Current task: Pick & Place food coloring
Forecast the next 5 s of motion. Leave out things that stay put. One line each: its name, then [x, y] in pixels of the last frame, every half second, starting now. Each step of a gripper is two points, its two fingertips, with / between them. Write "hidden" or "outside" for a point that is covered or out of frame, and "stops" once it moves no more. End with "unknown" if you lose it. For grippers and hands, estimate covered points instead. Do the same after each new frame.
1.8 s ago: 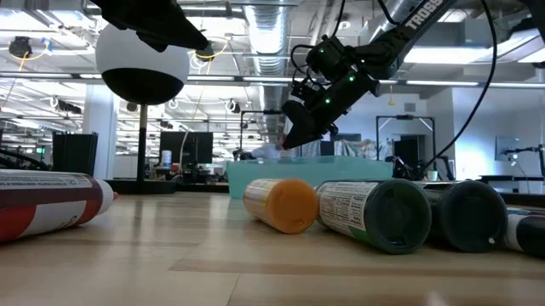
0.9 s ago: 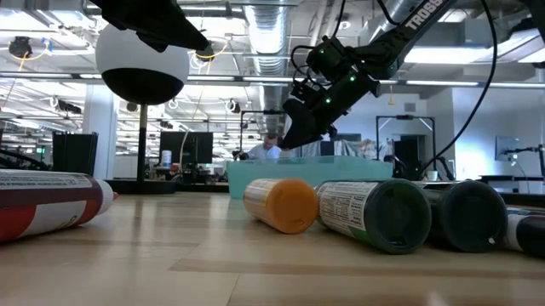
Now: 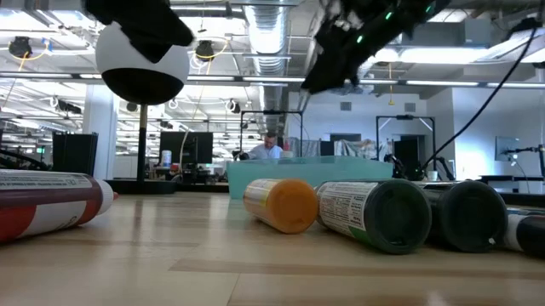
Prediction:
red food coloring bottle: [38, 204] [38, 204] [38, 204] [29, 204] [11, 203] [58, 205] [121, 207] [158, 209] [151, 210] [153, 210] [178, 210]
robot's left gripper: [189, 39]/[188, 37] [99, 17]/[96, 13] [63, 122]/[58, 120] outside outside [97, 202]/[95, 203] [185, 155]/[184, 155] [209, 130]/[207, 129] [160, 167]/[156, 166] [69, 213]/[64, 213] [133, 174]/[112, 173]
robot's right gripper: [303, 85]/[309, 89] [318, 20]/[319, 30] outside/[326, 6] outside outside outside outside stops

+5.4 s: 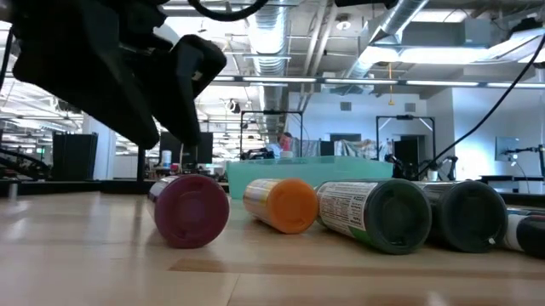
red food coloring bottle: [187, 209] [190, 209] [195, 208] [166, 203] [138, 183] [139, 187] [144, 197] [145, 201] [153, 201] [170, 201] [185, 200]
robot's left gripper: [196, 143]/[157, 144] [218, 155]/[175, 164] [206, 188]/[161, 199] [174, 201]/[129, 212] [144, 181]/[99, 188] [142, 170]/[93, 178] [160, 168]/[99, 180] [107, 174]/[49, 181] [98, 204]/[53, 208] [137, 209]/[105, 221] [202, 202]/[176, 213]
robot's right gripper: outside/[336, 3] outside/[337, 5] outside/[338, 8] outside/[338, 8] outside/[338, 8] outside/[338, 10] [337, 4]/[336, 14] [337, 5]/[337, 14] [339, 4]/[338, 14] [342, 9]/[341, 18] [343, 10]/[341, 19]

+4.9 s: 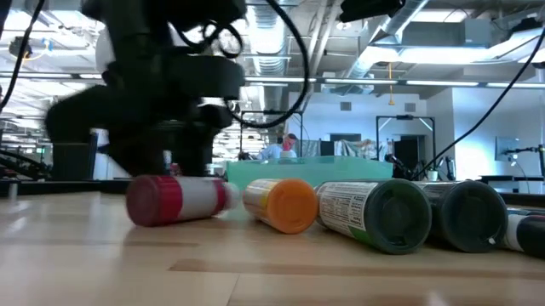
red food coloring bottle: [182, 200] [198, 201] [198, 201] [198, 201] [198, 201] [194, 201] [197, 198] [199, 196] stops
robot's left gripper: [203, 200]/[176, 213] [178, 192]/[162, 196] [220, 151]/[218, 138] [228, 146]/[234, 135] [224, 169]/[229, 163] [209, 192]/[211, 188] [169, 204]/[156, 214] [166, 200]/[145, 213] [212, 183]/[196, 193] [224, 189]/[210, 198] [219, 191]/[210, 199]

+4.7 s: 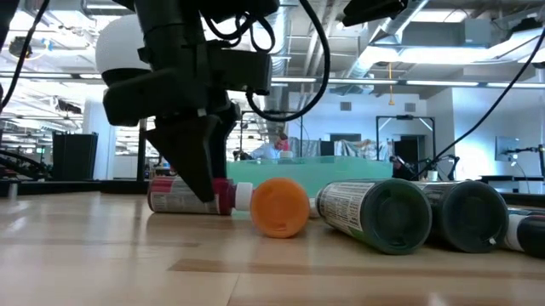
red food coloring bottle: [202, 196] [203, 195] [204, 176] [230, 100] [233, 67] [247, 82] [261, 101] [274, 121] [270, 131] [267, 140] [266, 143]
robot's left gripper: [221, 190]/[209, 200] [218, 192]/[209, 199] [219, 173]/[210, 177] [242, 89]/[241, 93] [235, 58]/[241, 56] [240, 79]/[247, 74] [267, 97]/[276, 94] [268, 121]/[278, 119] [262, 134]/[273, 132] [263, 142]/[273, 140] [260, 144]/[270, 141]
robot's right gripper: [345, 15]/[344, 23] [345, 15]/[344, 23] [345, 15]/[344, 23] [345, 14]/[344, 23] [345, 15]/[344, 24] [345, 15]/[344, 24] [348, 19]/[346, 27] [347, 27]/[348, 36] [325, 67]/[330, 72] [315, 90]/[322, 92] [314, 87]/[320, 90]

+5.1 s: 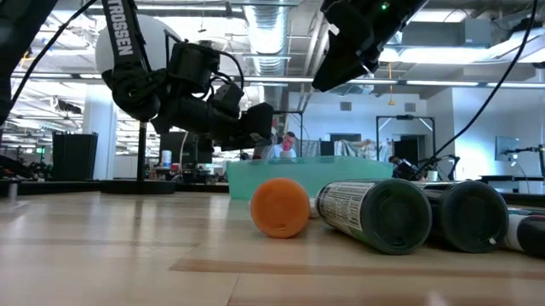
red food coloring bottle: [266, 143] [264, 144] [267, 144] [269, 144] [267, 150] [265, 156] [265, 156] [266, 157] [267, 159] [271, 165] [271, 166]
robot's left gripper: [260, 144]/[270, 141] [258, 144]/[268, 142] [264, 138]/[274, 136] [264, 142]/[274, 140] [264, 144]/[274, 142] [260, 150]/[271, 148] [260, 150]/[272, 148] [260, 150]/[273, 148] [263, 151]/[276, 148] [267, 151]/[280, 149] [264, 153]/[277, 153]

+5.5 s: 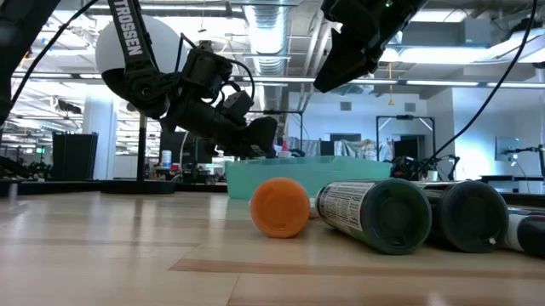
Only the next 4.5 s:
robot's left gripper: [263, 153]/[275, 153] [262, 153]/[275, 154] [272, 142]/[284, 141] [264, 129]/[277, 131] [258, 66]/[273, 70] outside outside [158, 13]/[136, 2] [156, 21]/[134, 13] [157, 23]/[135, 15]
robot's right gripper: [316, 87]/[321, 91] [317, 88]/[322, 91] [319, 90]/[324, 93] [321, 91]/[325, 94] [322, 91]/[325, 95] [318, 63]/[321, 75] [361, 37]/[370, 63] [380, 113]/[392, 128] [408, 133]/[427, 150] [406, 157]/[434, 174]

